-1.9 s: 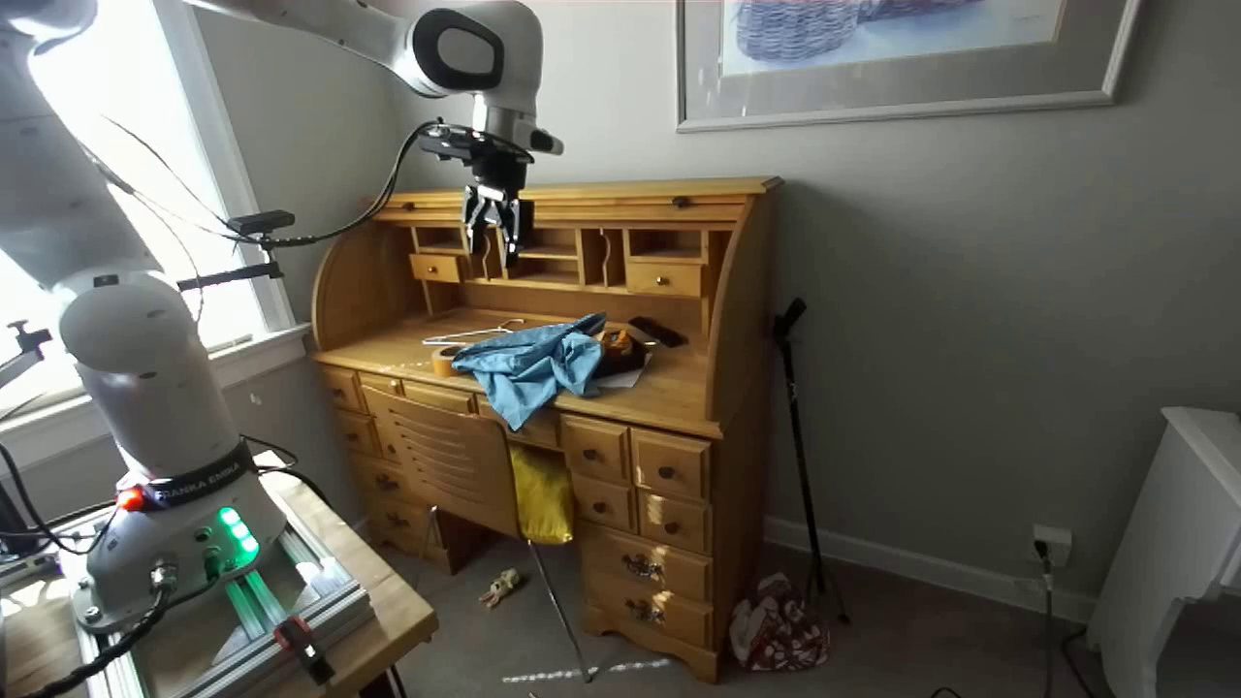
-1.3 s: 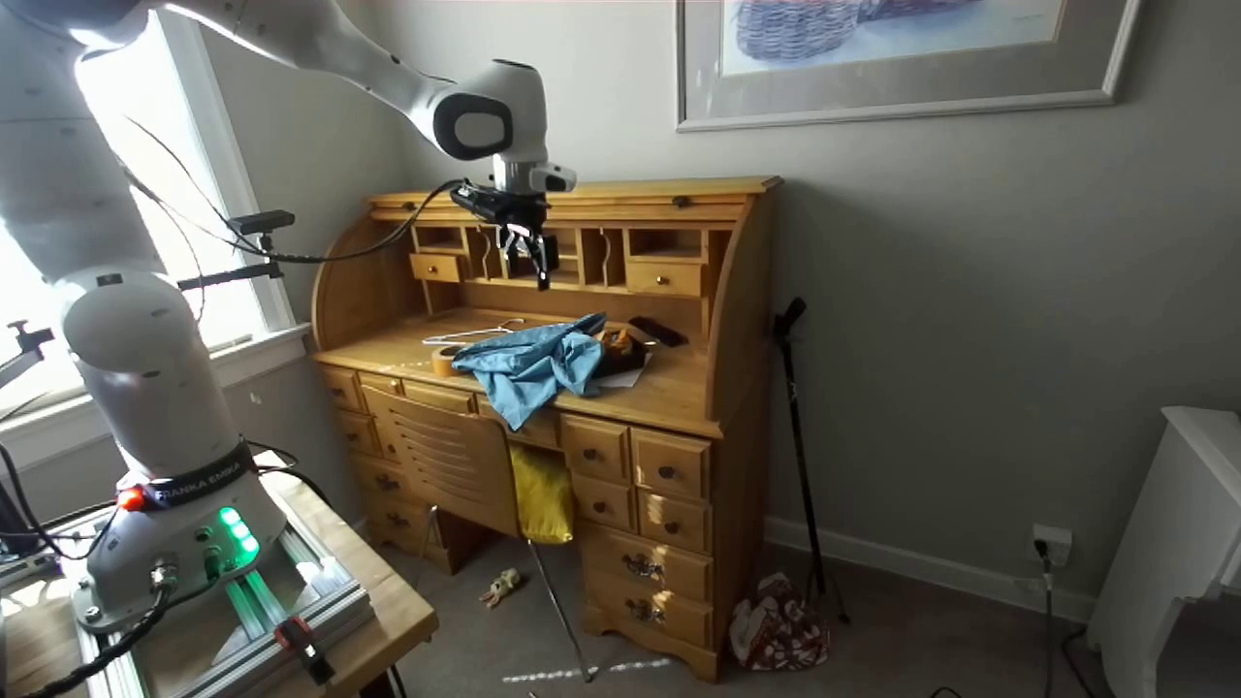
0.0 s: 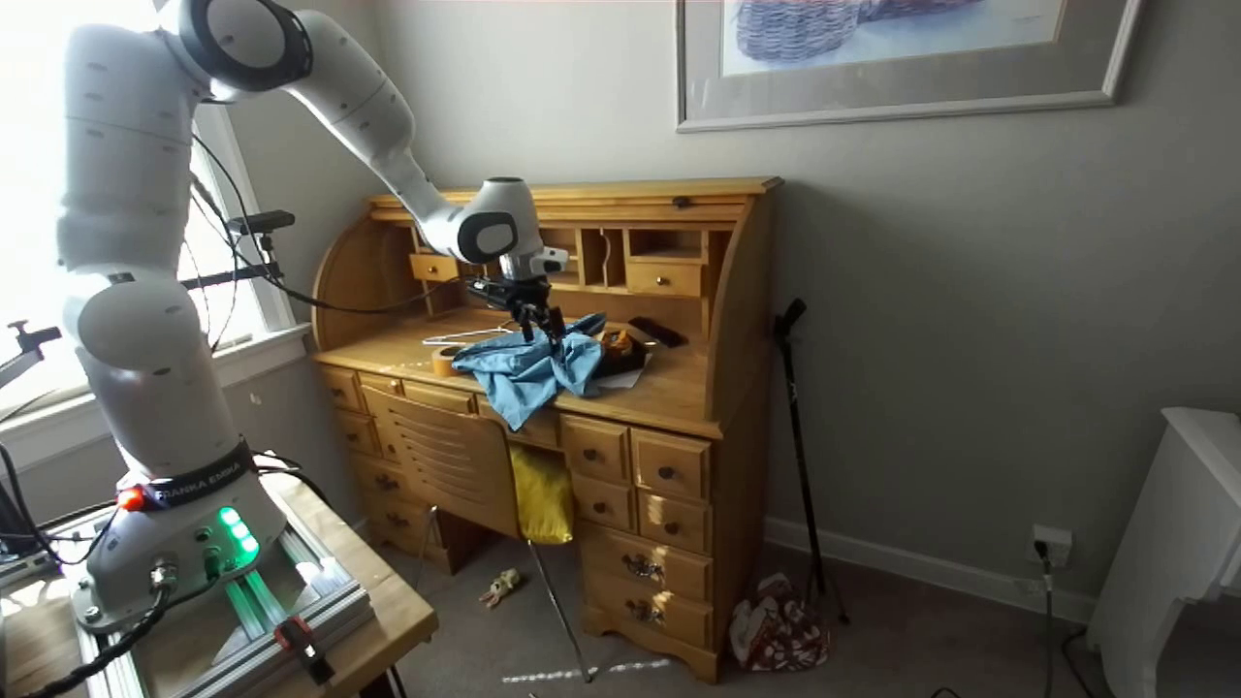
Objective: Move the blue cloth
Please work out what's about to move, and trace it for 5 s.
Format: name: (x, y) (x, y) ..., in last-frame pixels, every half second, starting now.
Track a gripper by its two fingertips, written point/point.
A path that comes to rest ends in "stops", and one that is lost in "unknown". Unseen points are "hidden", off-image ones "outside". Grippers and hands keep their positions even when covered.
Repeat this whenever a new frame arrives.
blue cloth: (533, 368) (533, 368) (533, 368) (533, 368) (533, 368) (533, 368) (533, 370) (533, 370) (536, 366) (547, 366) (565, 372)
gripper: (557, 351)/(533, 341) (565, 383)/(543, 372) (588, 367)/(571, 355) (589, 370)/(571, 358) (594, 370)/(566, 361) (595, 382)/(564, 372) (594, 390)/(574, 383) (589, 389)/(587, 388) (584, 351)/(583, 350) (603, 315)/(603, 315) (627, 321)/(626, 321)

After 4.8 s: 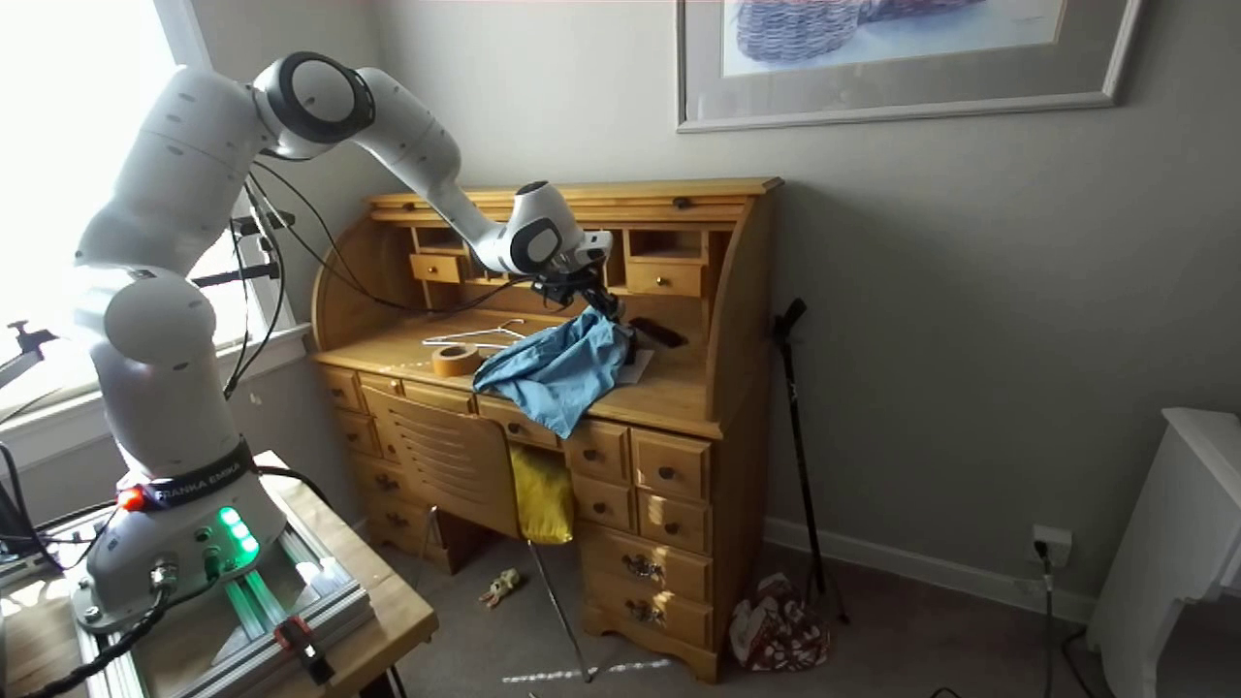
gripper: (616, 322)/(616, 322) (638, 320)/(637, 320) (634, 330)/(633, 327) (615, 341)/(605, 332) (593, 330)/(570, 321) (567, 334)/(539, 325) (555, 358)/(526, 346) (559, 362)/(530, 349) (561, 348)/(532, 338) (546, 362)/(524, 353) (541, 365)/(535, 362)

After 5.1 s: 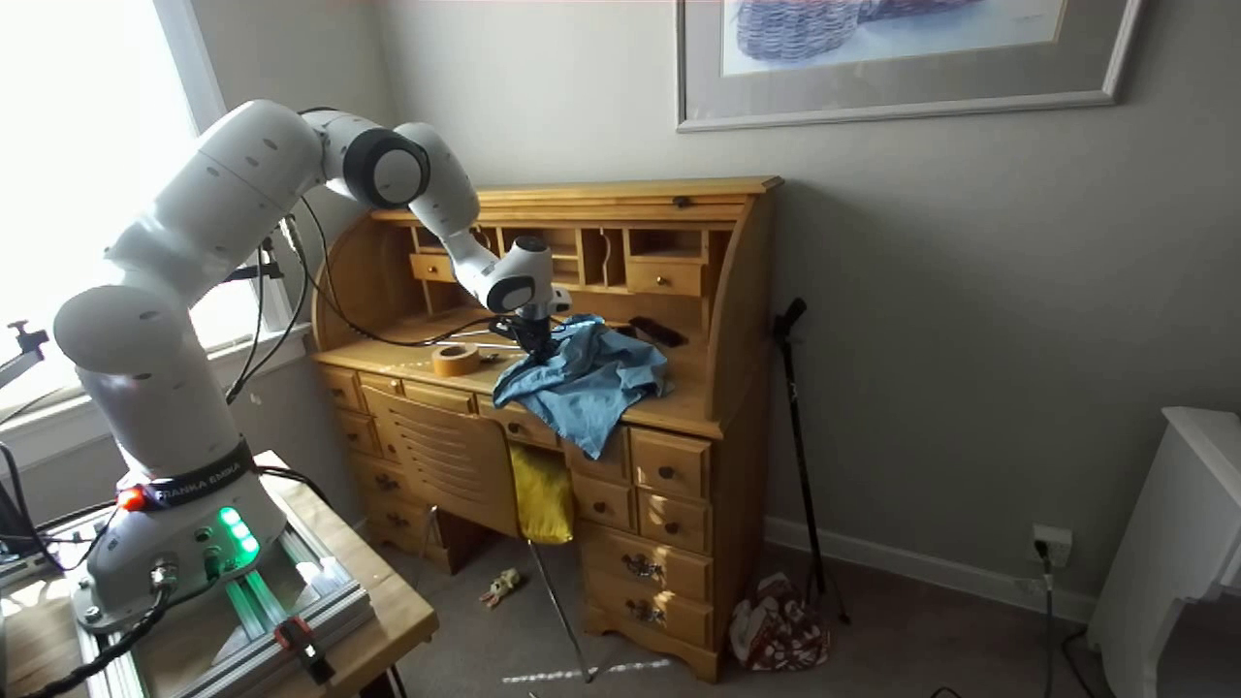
blue cloth: (582, 380) (575, 380) (568, 378) stops
gripper: (540, 365)/(536, 363) (527, 350)/(526, 349) (499, 341)/(499, 342) (478, 340)/(477, 340) (510, 335)/(491, 342) (564, 332)/(533, 340) (567, 349)/(537, 351) (535, 372)/(515, 362) (527, 369)/(521, 365) (558, 329)/(557, 328) (566, 306)/(564, 306)

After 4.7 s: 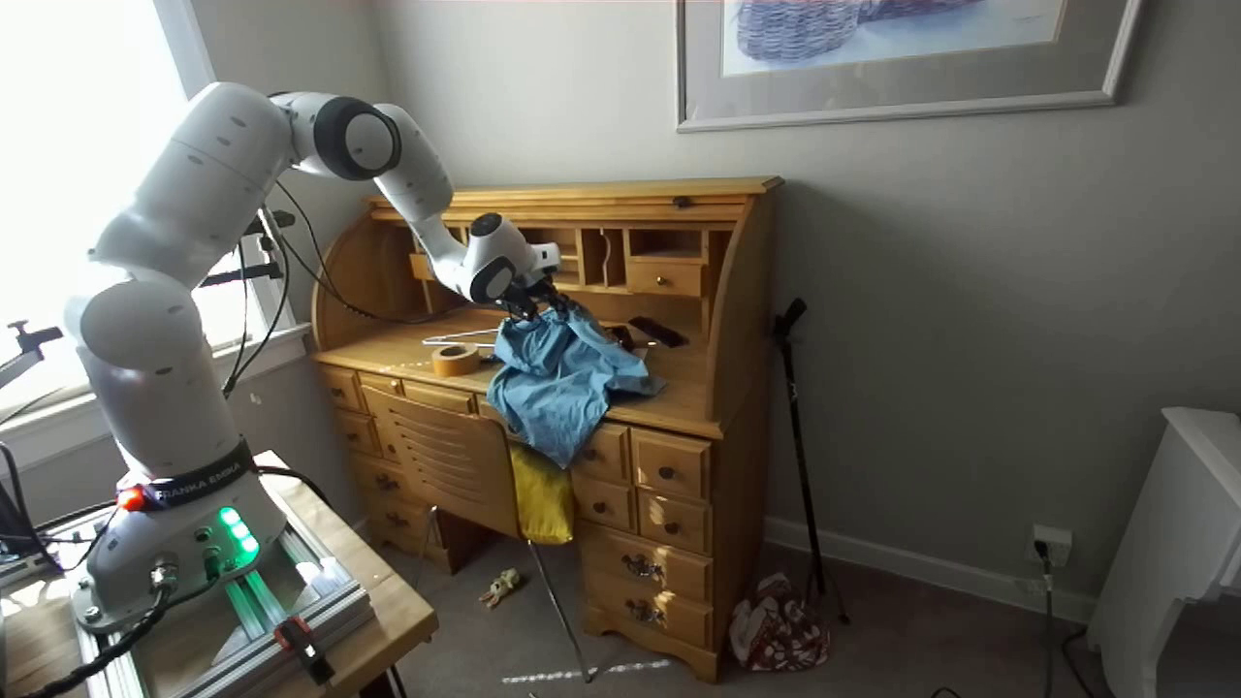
gripper: (563, 311)/(562, 311) (569, 315)/(566, 313) (591, 325)/(575, 320) (566, 319)/(542, 306) (532, 348)/(510, 331) (528, 368)/(511, 347) (535, 367)/(523, 345) (534, 369)/(524, 346) (524, 372)/(518, 358) (519, 367)/(518, 366) (491, 338)/(491, 338)

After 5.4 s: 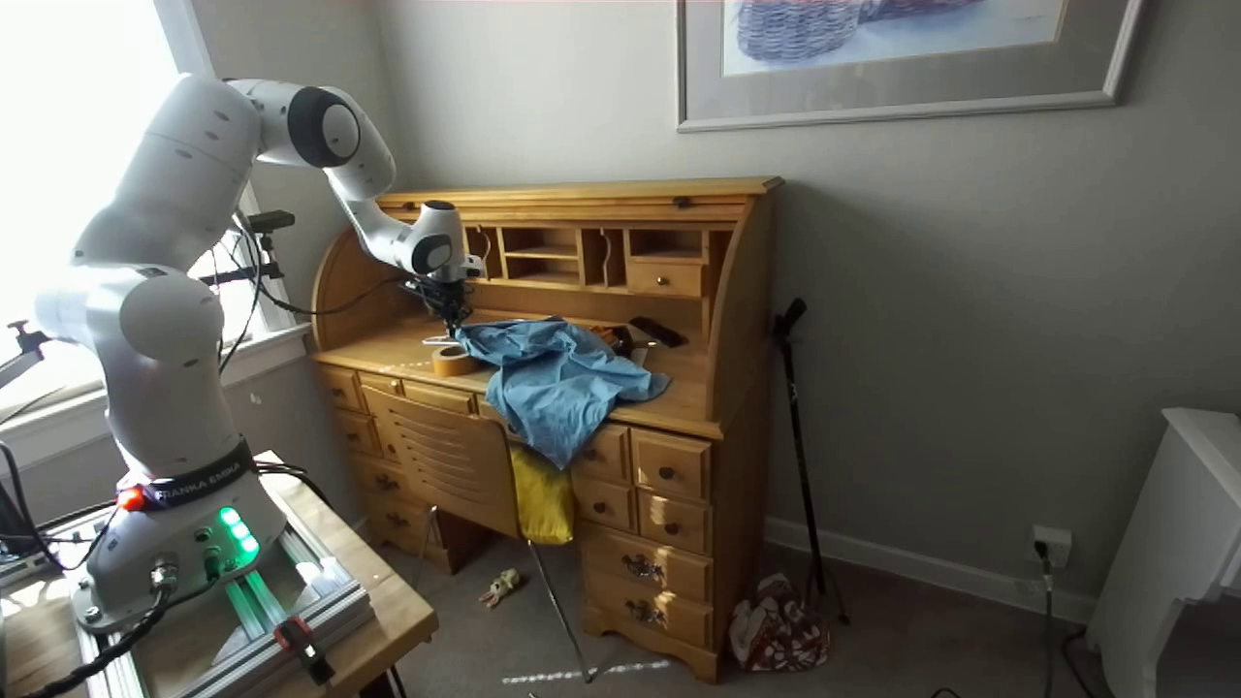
gripper: (456, 333)/(455, 332) (483, 337)/(466, 334) (527, 347)/(500, 341) (512, 351)/(483, 344) (496, 348)/(463, 344) (483, 327)/(449, 325) (510, 300)/(476, 298) (540, 325)/(509, 318) (548, 345)/(525, 333) (543, 353)/(532, 343) (540, 352)/(536, 348)

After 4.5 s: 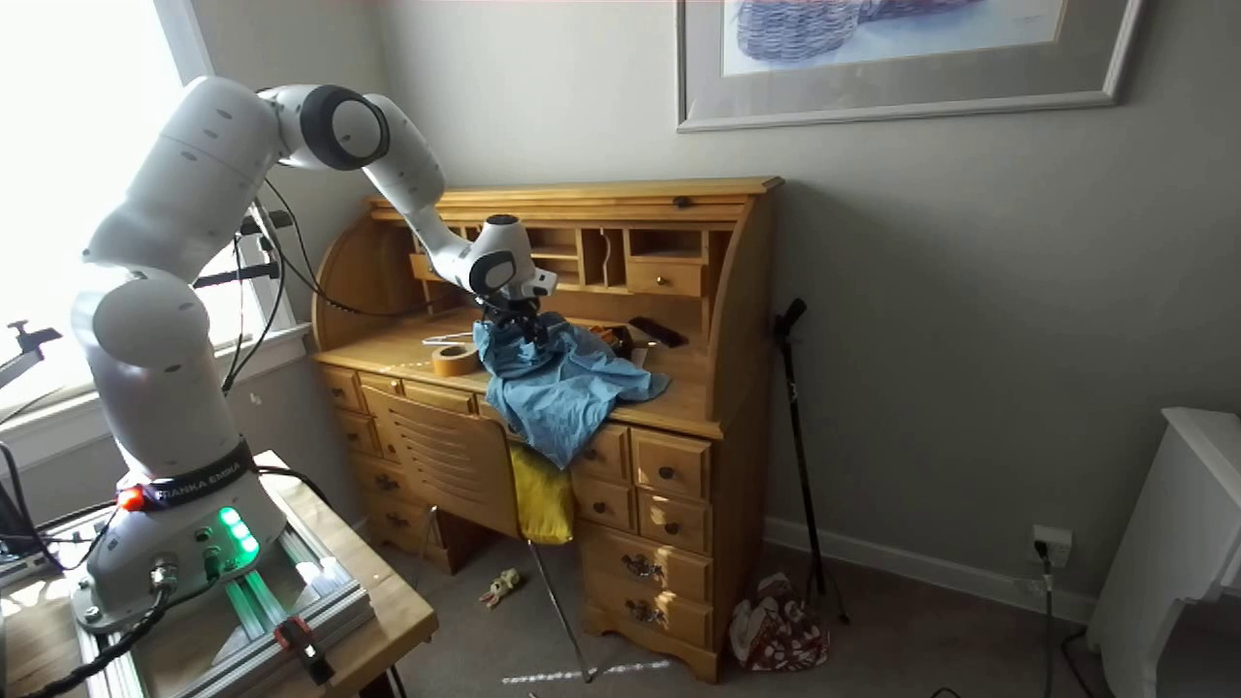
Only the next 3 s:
gripper: (543, 353)/(532, 342) (540, 352)/(536, 348) (544, 333)/(544, 333) (553, 307)/(552, 306) (564, 288)/(564, 287) (576, 296)/(570, 286) (561, 301)/(551, 277)

